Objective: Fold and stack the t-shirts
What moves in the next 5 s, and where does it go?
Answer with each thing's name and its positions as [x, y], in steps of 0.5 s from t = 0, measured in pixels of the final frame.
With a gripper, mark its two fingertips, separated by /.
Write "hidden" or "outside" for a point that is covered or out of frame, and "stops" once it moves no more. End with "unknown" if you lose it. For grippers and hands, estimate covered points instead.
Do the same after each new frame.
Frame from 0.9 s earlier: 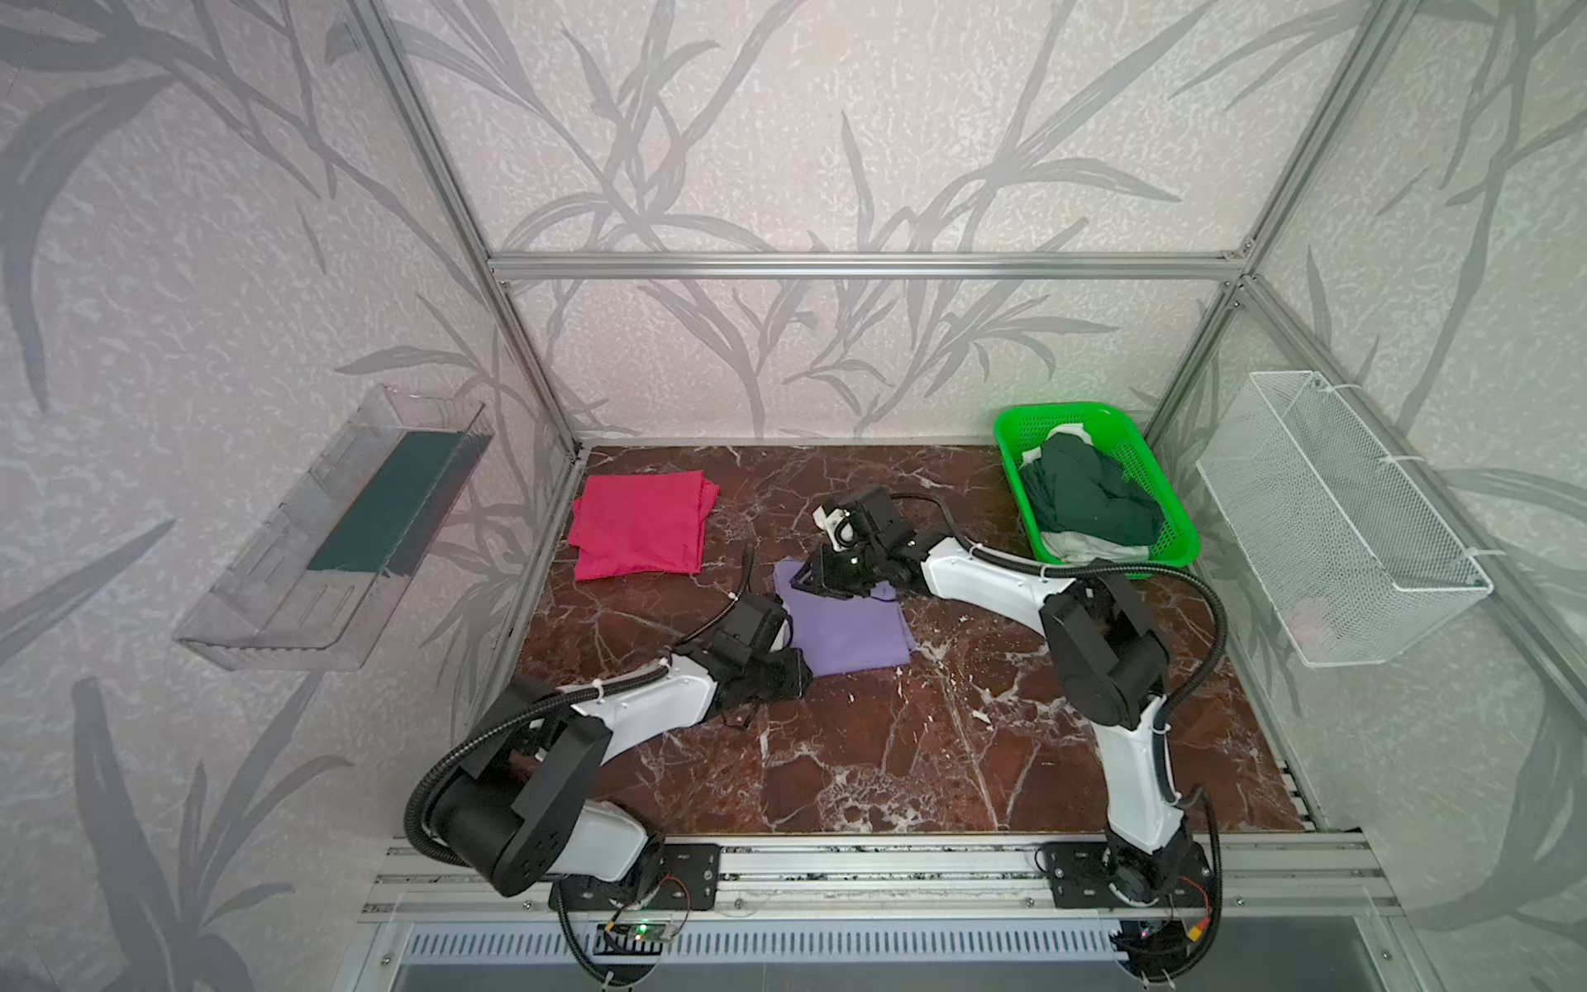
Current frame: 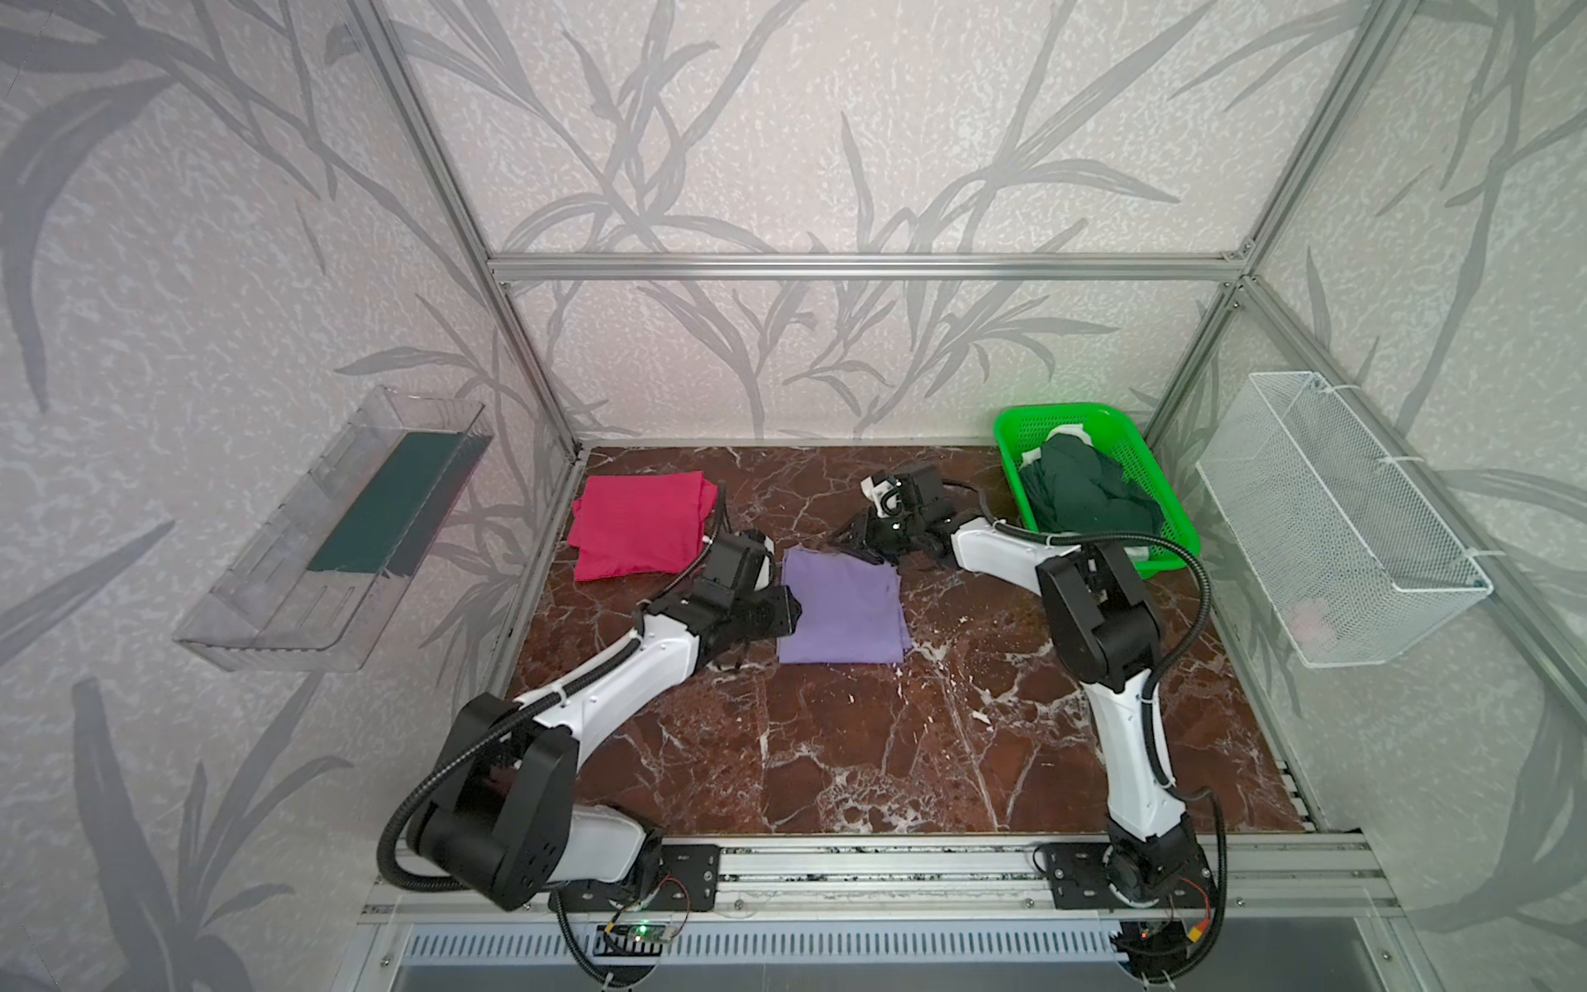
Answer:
folded purple t-shirt: [841, 608] [841, 608] [841, 608] [842, 606] [848, 603] [844, 591] [784, 563] [719, 538] [685, 525] [663, 513] [644, 507]
robot's left gripper: [782, 612]/[800, 609] [807, 557]/[820, 553] [792, 548]/[804, 544] [772, 589]/[801, 579] [791, 603]/[819, 596] [817, 591]/[818, 591] [751, 529]/[752, 530] [687, 495]/[688, 495] [654, 486]/[655, 487] [632, 472]/[633, 472] [603, 473]/[605, 473]
robot's right gripper: [829, 540]/[836, 545] [858, 540]/[866, 546] [864, 545]/[872, 551] [872, 527]/[886, 534] [909, 595]/[948, 598] [888, 666]/[939, 646] [877, 673]/[930, 647] [878, 671]/[932, 645] [877, 675]/[930, 650] [870, 680]/[923, 654] [861, 682]/[913, 655]

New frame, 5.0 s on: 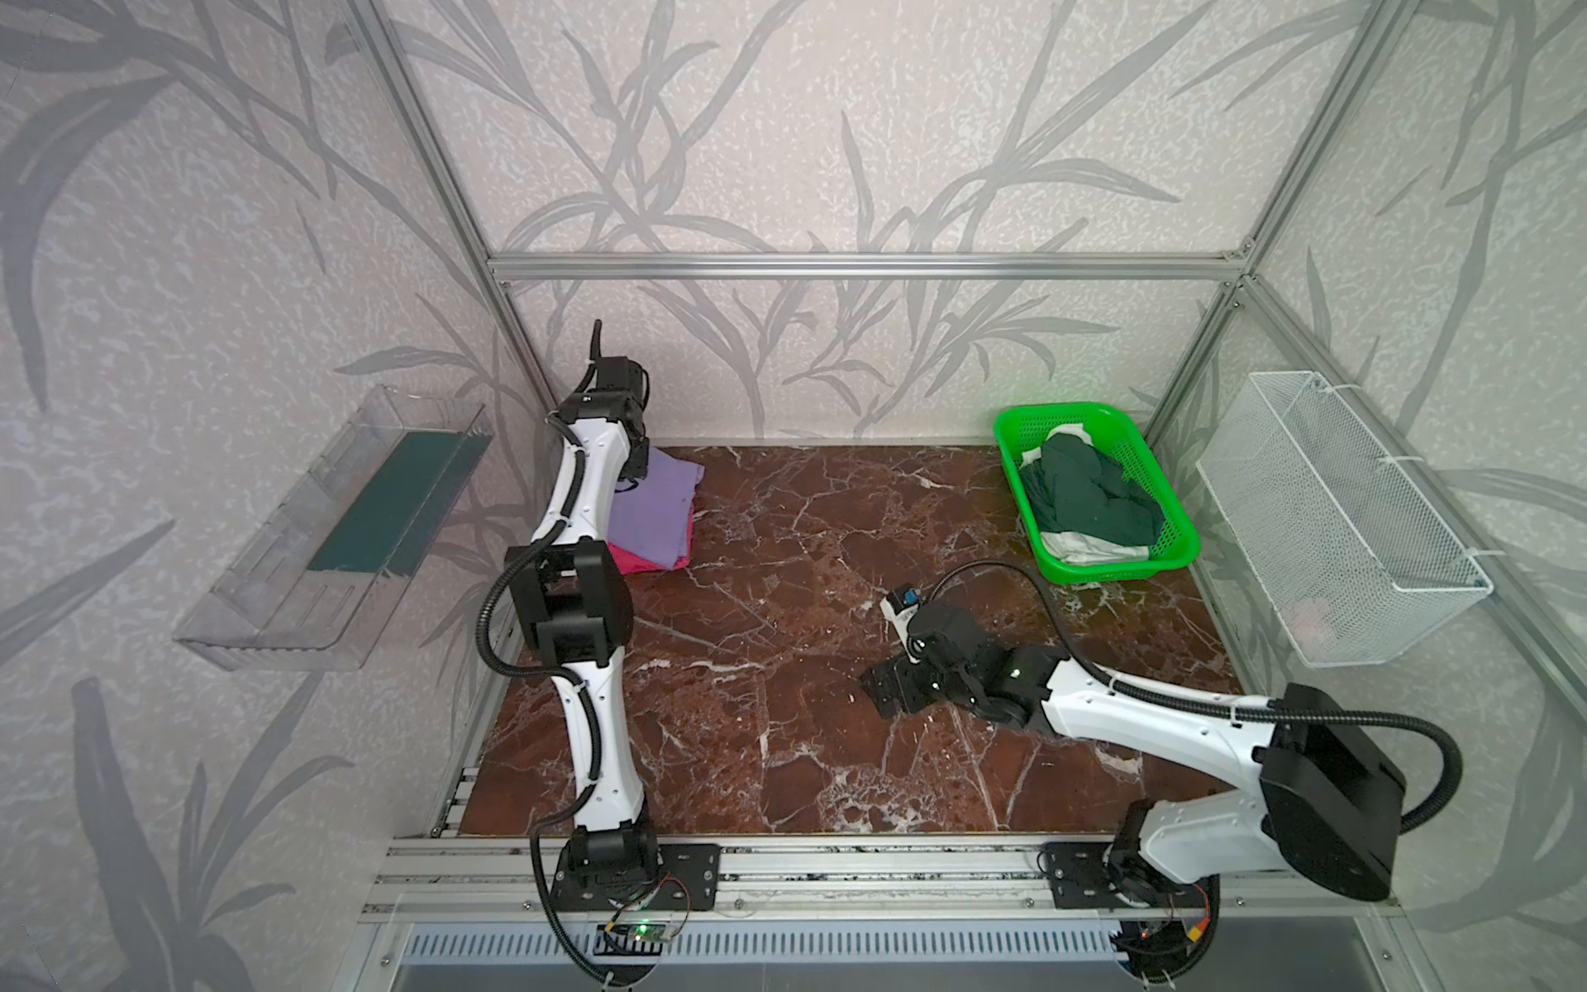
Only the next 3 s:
robot's left gripper: [604, 470]/[605, 470] [583, 484]/[612, 486] [624, 523]/[650, 520] [687, 556]/[709, 551] [700, 609]/[744, 601] [590, 640]/[653, 619] [608, 602]/[667, 587]
robot's right gripper: [862, 681]/[914, 655] [851, 683]/[902, 657] [849, 684]/[900, 657] [858, 682]/[908, 656] [970, 628]/[1023, 633] [1051, 633]/[1118, 635] [1038, 607]/[1099, 607]

